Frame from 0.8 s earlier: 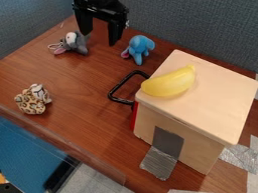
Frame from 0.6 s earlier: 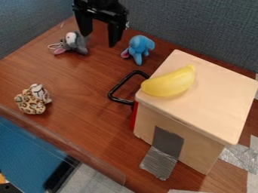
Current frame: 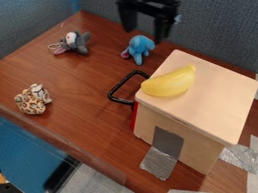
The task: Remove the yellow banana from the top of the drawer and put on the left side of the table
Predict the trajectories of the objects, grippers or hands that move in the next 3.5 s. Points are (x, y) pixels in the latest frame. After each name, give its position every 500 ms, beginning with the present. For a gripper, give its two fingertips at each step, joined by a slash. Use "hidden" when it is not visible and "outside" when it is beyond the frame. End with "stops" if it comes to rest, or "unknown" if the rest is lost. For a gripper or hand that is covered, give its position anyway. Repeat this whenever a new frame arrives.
yellow banana: (169, 82) (169, 82) (168, 82) (158, 72) (116, 56) (88, 62) (82, 81) (84, 79)
black robot gripper: (129, 31)/(158, 43) (158, 52)/(184, 68) (161, 73)/(182, 89) (152, 71)/(170, 85) (112, 55)/(129, 67) (85, 62)/(100, 71) (80, 81)/(94, 89) (80, 77)/(102, 86)

